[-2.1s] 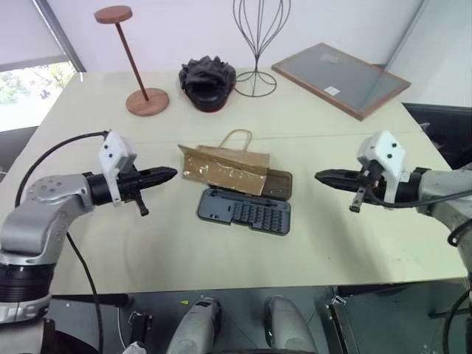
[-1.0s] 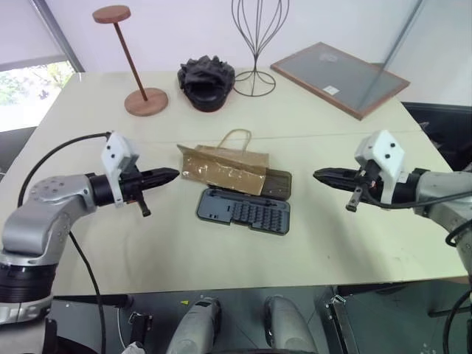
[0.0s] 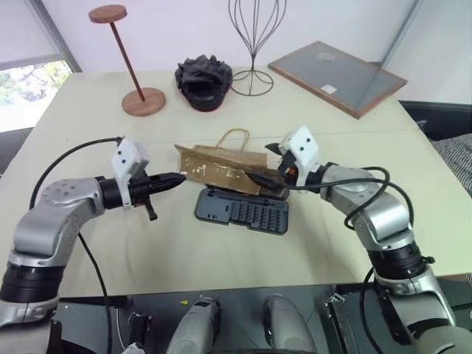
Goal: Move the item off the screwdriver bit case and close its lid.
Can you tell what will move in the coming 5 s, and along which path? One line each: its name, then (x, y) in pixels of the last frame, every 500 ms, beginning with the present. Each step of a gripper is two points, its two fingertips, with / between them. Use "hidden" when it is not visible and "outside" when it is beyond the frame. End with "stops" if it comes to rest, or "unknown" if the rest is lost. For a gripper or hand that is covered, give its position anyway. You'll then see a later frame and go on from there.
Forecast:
brown paper bag: (225, 167) (225, 163) (235, 139) (283, 119) (363, 132) (393, 151) (397, 159) stops
left gripper: (186, 176)/(186, 178) (180, 178)/(180, 179) (181, 179)/(181, 181) (186, 179)/(186, 181) (193, 179)/(193, 181) (197, 178)/(197, 179) (200, 175)/(200, 177) (200, 172)/(203, 179) (192, 168)/(202, 187) (205, 179)/(215, 208) (209, 184)/(219, 213)
right gripper: (264, 146)/(245, 173) (256, 160)/(243, 175) (261, 152)/(259, 155) (303, 134)/(301, 136) (366, 144)/(364, 146) (420, 139)/(396, 141) (411, 108)/(376, 118) (327, 97)/(301, 123) (280, 118)/(262, 151) (282, 144)/(268, 170) (284, 153)/(271, 173)

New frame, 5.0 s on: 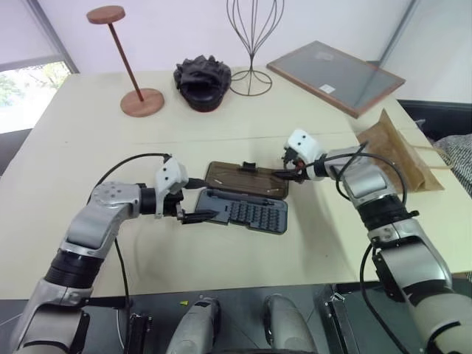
screwdriver bit case with translucent lid: (244, 198) (234, 196) (224, 198) (217, 204) (211, 208) (208, 209) (208, 205) (210, 201) stops
left gripper: (209, 184)/(219, 213) (207, 168)/(219, 197) (206, 161)/(219, 190) (205, 170)/(218, 199) (206, 184)/(212, 199) (206, 192)/(206, 193) (204, 189)/(204, 190) (201, 199)/(201, 201) (194, 201)/(194, 202) (185, 205)/(185, 207) (185, 209)/(185, 210)
right gripper: (284, 153)/(271, 173) (271, 168)/(268, 173) (259, 169)/(259, 171) (248, 169)/(248, 171) (242, 173)/(242, 175) (237, 172)/(237, 173) (235, 166)/(235, 167) (239, 167)/(239, 168) (240, 147)/(237, 182) (239, 147)/(231, 179) (246, 149)/(235, 178)

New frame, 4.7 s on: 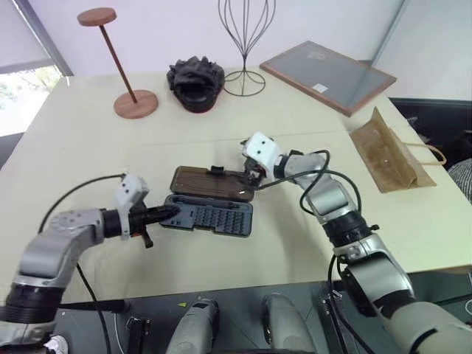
screwdriver bit case with translucent lid: (209, 201) (209, 201) (209, 201) (208, 197) (206, 194) (204, 194) stops
left gripper: (180, 209)/(180, 210) (188, 209)/(188, 210) (190, 209)/(190, 211) (190, 200)/(190, 202) (180, 167)/(180, 168) (164, 138)/(164, 139) (171, 178)/(171, 180) (179, 203)/(179, 205) stops
right gripper: (240, 143)/(230, 175) (249, 154)/(239, 180) (249, 168)/(244, 180) (242, 166)/(241, 168) (236, 159)/(236, 161) (233, 157)/(233, 159) (236, 147)/(236, 149) (241, 147)/(240, 149) (242, 150)/(237, 165) (239, 150)/(231, 175) (238, 165)/(235, 172)

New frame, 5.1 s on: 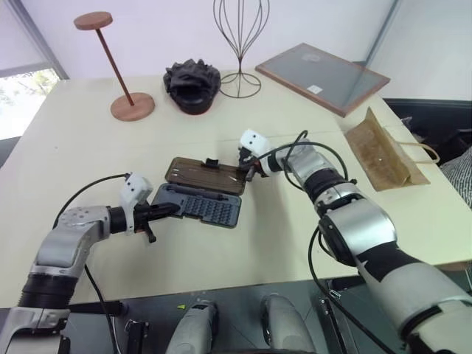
screwdriver bit case with translucent lid: (201, 192) (202, 192) (200, 194) (196, 193) (195, 198) (195, 199) (198, 199) stops
left gripper: (180, 206)/(180, 208) (178, 202)/(178, 203) (176, 179)/(176, 181) (144, 142)/(144, 143) (146, 164)/(146, 165) (165, 165)/(165, 166) (175, 168)/(176, 170) (183, 174)/(183, 176) (181, 173)/(181, 175) (180, 171)/(180, 173) (180, 170)/(180, 171)
right gripper: (237, 168)/(236, 171) (240, 168)/(239, 170) (235, 165)/(235, 167) (228, 162)/(228, 164) (219, 164)/(219, 166) (233, 163)/(232, 166) (237, 162)/(232, 172) (237, 163)/(229, 181) (241, 181)/(240, 184) (240, 187)/(237, 190) (240, 185)/(237, 188)

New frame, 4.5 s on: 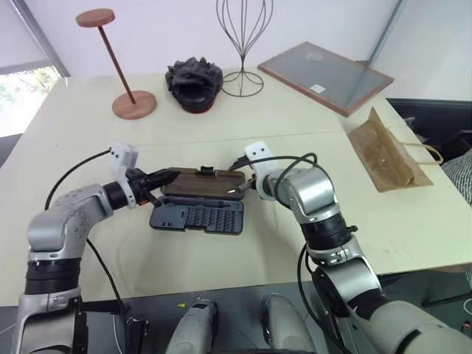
brown paper bag: (387, 156) (387, 156) (387, 156) (387, 156) (393, 158) (397, 160) (394, 159) (388, 155) stops
screwdriver bit case with translucent lid: (199, 201) (199, 201) (199, 201) (208, 214) (227, 216) (236, 204) (236, 201) stops
left gripper: (180, 171)/(180, 173) (180, 170)/(180, 171) (179, 169)/(179, 170) (179, 168)/(179, 170) (180, 169)/(180, 171) (182, 168)/(182, 170) (185, 168)/(185, 170) (188, 169)/(188, 170) (205, 200)/(205, 201) (215, 212)/(215, 214) (215, 212)/(215, 214)
right gripper: (240, 187)/(237, 190) (240, 185)/(237, 188) (240, 183)/(238, 186) (240, 185)/(238, 188) (254, 186)/(253, 189) (268, 184)/(267, 187) (272, 173)/(264, 185) (270, 164)/(258, 180) (269, 141)/(255, 160) (268, 133)/(254, 157) (255, 151)/(247, 176)

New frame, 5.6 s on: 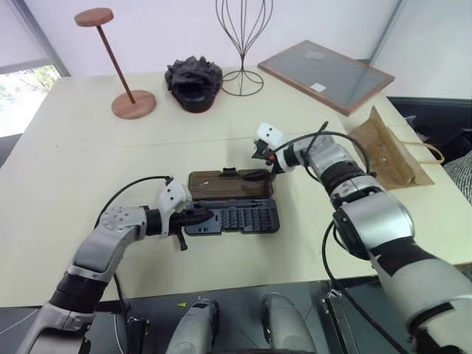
screwdriver bit case with translucent lid: (232, 201) (228, 201) (227, 201) (227, 201) (223, 200) (223, 195) (223, 192) (222, 195) (222, 198) (223, 201) (223, 202)
left gripper: (213, 213)/(213, 215) (209, 212)/(209, 214) (208, 212)/(208, 214) (207, 212)/(207, 213) (204, 210)/(204, 212) (205, 209)/(205, 210) (202, 181)/(202, 182) (199, 171)/(199, 173) (197, 172)/(196, 174) stops
right gripper: (251, 156)/(242, 177) (246, 166)/(245, 169) (245, 169)/(243, 172) (243, 171)/(241, 174) (245, 170)/(243, 173) (244, 165)/(243, 168) (242, 159)/(242, 161) (239, 157)/(239, 167) (237, 155)/(238, 175) (236, 153)/(237, 183) (268, 126)/(260, 164)

